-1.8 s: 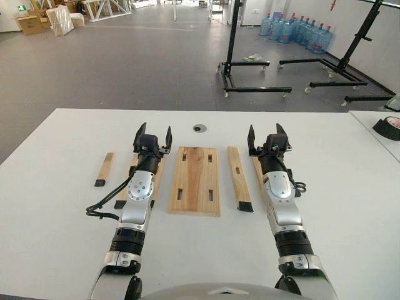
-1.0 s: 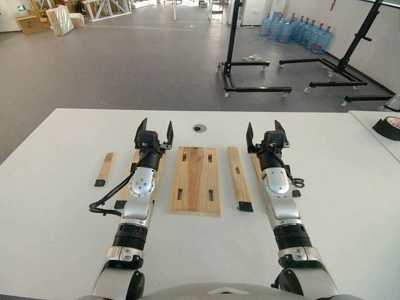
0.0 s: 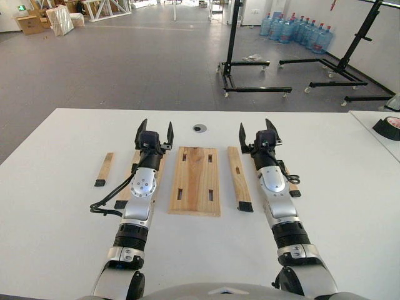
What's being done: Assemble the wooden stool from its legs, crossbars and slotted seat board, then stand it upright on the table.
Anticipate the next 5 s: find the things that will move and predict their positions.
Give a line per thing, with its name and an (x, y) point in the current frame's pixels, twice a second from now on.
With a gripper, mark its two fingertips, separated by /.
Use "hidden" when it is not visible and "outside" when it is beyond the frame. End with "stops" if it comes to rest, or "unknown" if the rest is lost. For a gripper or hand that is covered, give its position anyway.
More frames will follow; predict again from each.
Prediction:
short wooden crossbar: (286, 178) (286, 178) (285, 178) (273, 175) (243, 170) (213, 164) (210, 163) (197, 151) (156, 143) (128, 149) (126, 155)
left gripper: (147, 119)/(171, 121) (141, 123)/(165, 124) (136, 127)/(161, 127) (143, 133)/(166, 132) (162, 138)/(182, 137) (181, 143)/(199, 142) (189, 145)/(201, 144) (177, 135)/(186, 135) (140, 127)/(149, 128) (119, 130)/(127, 133) (120, 136)/(127, 139)
right gripper: (241, 122)/(266, 119) (262, 155)/(283, 153) (279, 182)/(295, 182) (271, 182)/(281, 182) (242, 176)/(250, 172) (214, 171)/(219, 162) (212, 171)/(217, 161) (217, 169)/(224, 159) (229, 151)/(242, 143) (236, 138)/(253, 133) (236, 136)/(254, 133)

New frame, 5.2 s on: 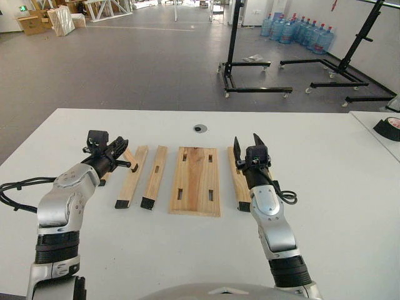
slotted wooden leg: (132, 176) (127, 177) (127, 177) (126, 177) (126, 178) (126, 178) (126, 178) (126, 178) (126, 178) (127, 176) (129, 168)
left gripper: (121, 137)/(128, 140) (116, 139)/(123, 142) (115, 135)/(123, 137) (113, 131)/(123, 132) (112, 126)/(123, 126) (114, 118)/(124, 117) (117, 113)/(127, 113) (124, 114)/(136, 116) (113, 178)/(135, 179) (112, 179)/(135, 180) (117, 175)/(135, 177)
right gripper: (236, 136)/(254, 133) (236, 136)/(254, 133) (237, 137)/(255, 133) (237, 137)/(255, 134) (237, 138)/(255, 135) (234, 139)/(252, 135) (234, 141)/(252, 136) (238, 142)/(256, 137) stops

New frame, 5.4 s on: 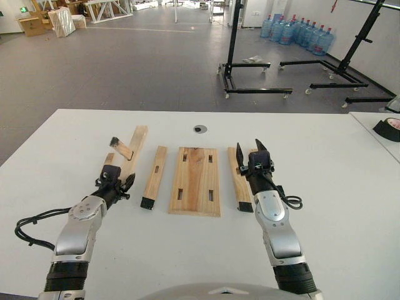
short wooden crossbar: (123, 149) (131, 133) (139, 129) (147, 139) (152, 139) (174, 125) (204, 116) (199, 128) (197, 134) (196, 137) (198, 138)
slotted wooden leg: (131, 161) (158, 151) (176, 152) (180, 164) (186, 164) (207, 146) (229, 125) (223, 134) (224, 138) stops
slotted wooden seat board: (196, 181) (196, 181) (196, 181) (196, 181) (196, 181) (196, 181) (196, 181) (195, 182) (194, 185) (193, 187) (191, 189)
left gripper: (120, 172)/(134, 174) (150, 170)/(153, 177) (170, 174)/(166, 185) (173, 183)/(169, 195) (173, 185)/(170, 198) (169, 180)/(169, 196) (166, 184)/(166, 196) (172, 193)/(177, 208) (173, 202)/(179, 220) (173, 204)/(179, 223) (175, 205)/(181, 224)
right gripper: (238, 142)/(256, 139) (219, 124)/(229, 124) (202, 120)/(206, 120) (192, 135)/(192, 130) (194, 138)/(193, 133) (213, 119)/(213, 114) (223, 115)/(229, 105) (213, 131)/(219, 117) (215, 136)/(218, 122) (216, 139)/(219, 125) (219, 137)/(221, 124)

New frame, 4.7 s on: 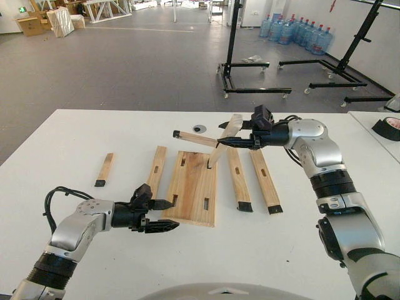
short wooden crossbar: (196, 139) (199, 137) (195, 141) (190, 146) (188, 149) (188, 150) stops
slotted wooden leg: (225, 141) (227, 140) (223, 145) (217, 148) (215, 150) (216, 151) (219, 154) stops
slotted wooden seat board: (193, 188) (190, 190) (187, 202) (184, 204) (183, 204) (183, 204) stops
left gripper: (173, 204)/(179, 224) (176, 205)/(181, 225) (179, 207)/(186, 226) (179, 208)/(186, 226) (178, 207)/(186, 226) (180, 206)/(188, 225) stops
right gripper: (217, 140)/(219, 126) (221, 135)/(222, 124) (218, 137)/(218, 128) (211, 142)/(212, 132) (209, 147)/(211, 136) (209, 154)/(211, 142) (211, 183)/(214, 167) (218, 139)/(224, 118) (221, 111)/(228, 88) (214, 105)/(224, 85) (208, 99)/(220, 82)

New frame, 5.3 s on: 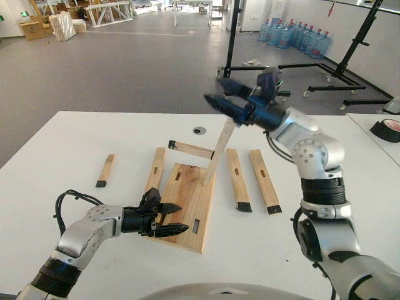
slotted wooden leg: (266, 180) (266, 180) (266, 180) (266, 180) (266, 180) (270, 155) (275, 130) (216, 81) (169, 158) (172, 171) (173, 175)
left gripper: (182, 208)/(189, 227) (182, 207)/(191, 226) (182, 207)/(191, 225) (151, 167)/(162, 180) (134, 160)/(152, 165) (130, 146)/(147, 149) (126, 132)/(143, 133) (168, 144)/(166, 156) (161, 152)/(162, 162) (169, 153)/(166, 163) (171, 157)/(169, 166)
right gripper: (204, 95)/(218, 80) (201, 113)/(215, 98) (214, 86)/(230, 71) (234, 76)/(252, 64) (258, 166)/(284, 166) (263, 153)/(286, 154) (269, 141)/(287, 142) (236, 137)/(248, 129) (194, 191)/(202, 177) (197, 201)/(205, 185) (200, 205)/(206, 188)

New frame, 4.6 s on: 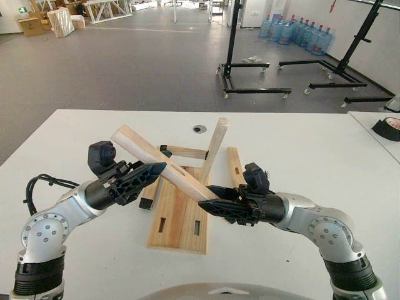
short wooden crossbar: (184, 152) (184, 152) (184, 152) (184, 153) (183, 154) (183, 155) (183, 155) (182, 155) (183, 158) (187, 159) (190, 161)
slotted wooden leg: (212, 151) (212, 151) (212, 151) (213, 151) (211, 149) (212, 149) (212, 149) (210, 149) (211, 150) (216, 152) (220, 154)
slotted wooden seat board: (181, 209) (181, 209) (181, 209) (185, 210) (191, 211) (191, 212) (191, 212) (191, 214) (192, 214) (195, 216) (198, 218)
slotted wooden leg: (173, 173) (173, 176) (129, 142) (135, 157) (146, 164) (148, 159) (149, 154) (152, 154) (157, 157) (160, 159) (164, 160)
left gripper: (171, 153)/(166, 164) (171, 158)/(169, 166) (130, 129)/(133, 136) (138, 145)/(143, 155) (148, 152)/(154, 162) (151, 148)/(156, 158) (154, 144)/(157, 154) (157, 144)/(163, 154) (162, 147)/(167, 158) (166, 149)/(171, 161) (170, 150)/(175, 162)
right gripper: (198, 203)/(206, 187) (200, 206)/(206, 189) (199, 217)/(208, 195) (197, 235)/(203, 207) (209, 234)/(211, 205) (210, 234)/(212, 207) (211, 235)/(212, 208) (211, 236)/(213, 209) (211, 236)/(212, 209) (202, 207)/(208, 181) (191, 171)/(204, 147)

